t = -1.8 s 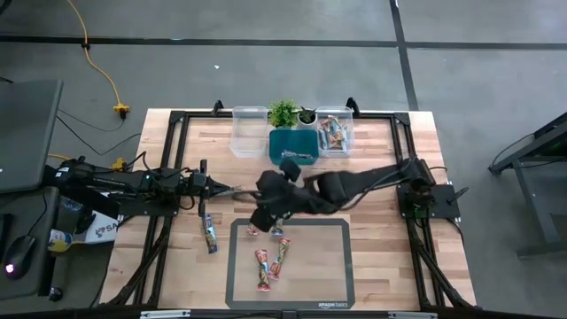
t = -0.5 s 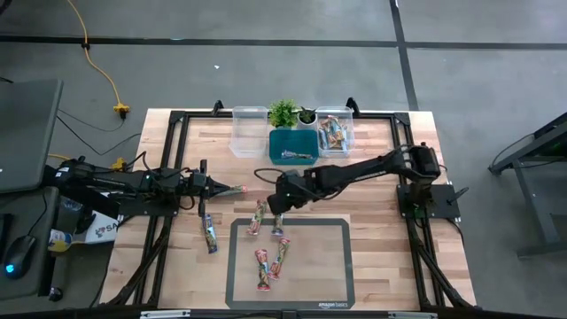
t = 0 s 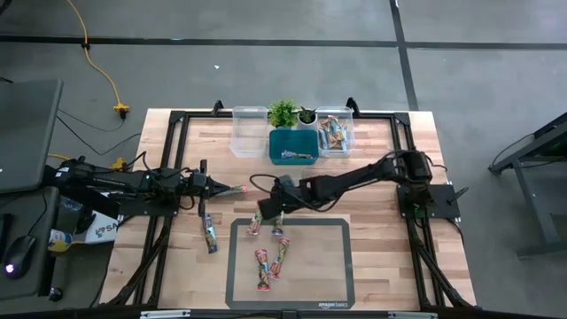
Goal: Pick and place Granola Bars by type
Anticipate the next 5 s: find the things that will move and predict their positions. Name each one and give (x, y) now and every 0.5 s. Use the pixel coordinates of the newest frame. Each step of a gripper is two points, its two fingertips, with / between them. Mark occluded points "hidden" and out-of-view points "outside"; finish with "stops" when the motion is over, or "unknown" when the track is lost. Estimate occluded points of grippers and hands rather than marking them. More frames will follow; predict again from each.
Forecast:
robot's right gripper: (268, 208)/(274, 206) (261, 211)/(267, 209) (280, 205)/(288, 203) (272, 216)/(279, 214) (271, 225)/(278, 223) (268, 218)/(282, 214) (271, 213)/(286, 210) (274, 211)/(286, 209) (275, 209)/(284, 208) (273, 209)/(279, 208) (275, 210)/(278, 209)

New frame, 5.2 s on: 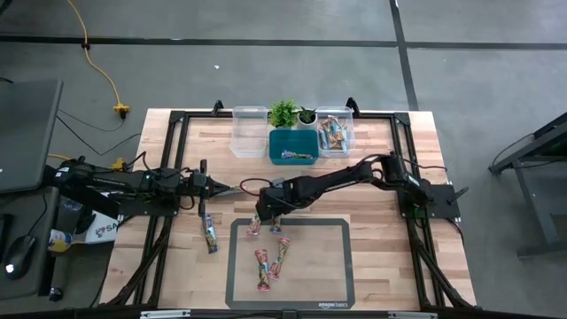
blue-wrapped granola bar: (277, 215) (275, 206) (286, 178) (293, 161) hidden hidden hidden hidden (290, 147) stops
robot's right gripper: (275, 209)/(277, 209) (272, 201)/(274, 201) (268, 174)/(270, 173) (278, 137)/(279, 136) (284, 127)/(284, 125) (297, 139)/(297, 138) (286, 144)/(285, 142) (289, 147)/(287, 141) (281, 154)/(282, 145) (282, 182)/(283, 176) (295, 246)/(292, 237)

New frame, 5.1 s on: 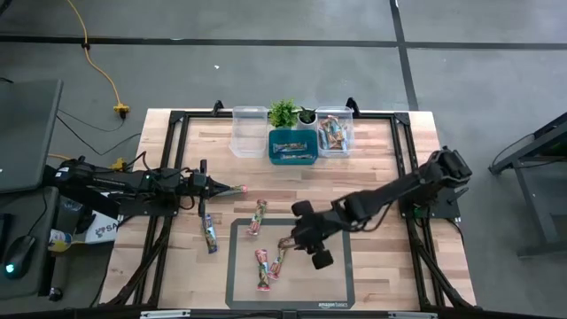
red-wrapped granola bar: (279, 258) (279, 258) (279, 258) (279, 258) (279, 258) (279, 258) (279, 258) (280, 257) (279, 257) (268, 248) (243, 227)
robot's right gripper: (295, 249)/(291, 240) (284, 253)/(282, 242) (294, 265)/(291, 256) (295, 258)/(287, 250) (291, 256)/(282, 249) (289, 258)/(279, 252) (285, 257)/(275, 251) (285, 254)/(277, 249) (285, 254)/(281, 250) (275, 248)/(273, 245) (253, 229)/(252, 225)

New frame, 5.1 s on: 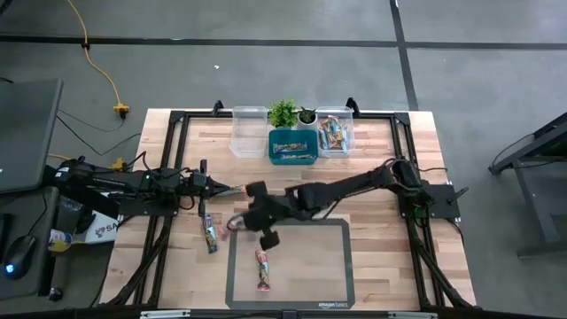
red-wrapped granola bar: (238, 223) (200, 163) (214, 111) (232, 108) (248, 119) (252, 126) (249, 132) (246, 137) stops
robot's right gripper: (245, 222)/(244, 219) (213, 167)/(213, 163) (218, 120)/(220, 117) (228, 118)/(230, 119) (243, 127)/(246, 128) (255, 130)/(258, 131) (254, 126)/(257, 127) (248, 125)/(255, 126) (226, 144)/(232, 139) (251, 175)/(252, 169) (267, 228)/(268, 220)

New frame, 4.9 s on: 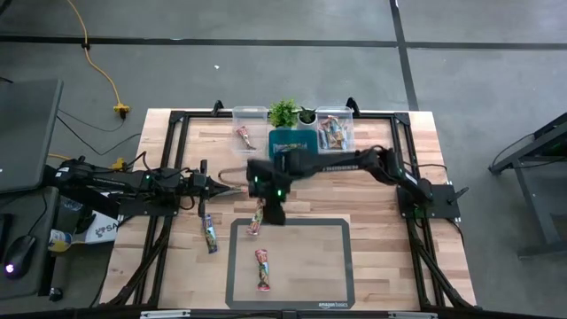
red-wrapped granola bar: (262, 270) (262, 270) (262, 270) (262, 270) (262, 270) (262, 270) (262, 270) (262, 270) (262, 270) (259, 270) (242, 270)
robot's right gripper: (266, 218)/(266, 211) (267, 251)/(274, 244) (259, 255)/(269, 251) (254, 270)/(266, 267) (256, 270)/(269, 266) (253, 266)/(266, 261) (253, 268)/(266, 264) (256, 268)/(267, 264) (260, 268)/(265, 266) (259, 268)/(262, 267) (242, 266)/(245, 265)

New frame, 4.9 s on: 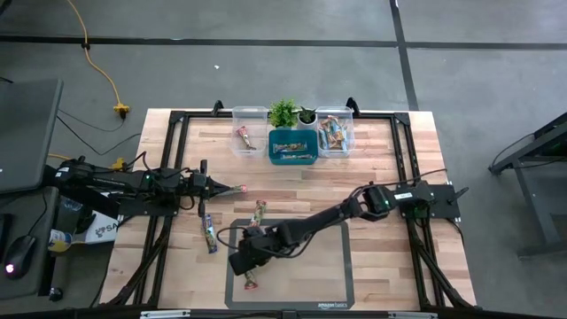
red-wrapped granola bar: (247, 269) (220, 275) (202, 226) (195, 172) (224, 108) (246, 107) (245, 126) (246, 128) hidden hidden (246, 127)
robot's right gripper: (246, 266)/(248, 265) (217, 269)/(219, 267) (192, 228)/(191, 228) (193, 170)/(192, 169) (225, 98)/(227, 98) (245, 103)/(247, 103) (244, 123)/(246, 122) (240, 125)/(245, 123) (228, 122)/(233, 119) (233, 149)/(236, 143) (273, 157)/(273, 156)

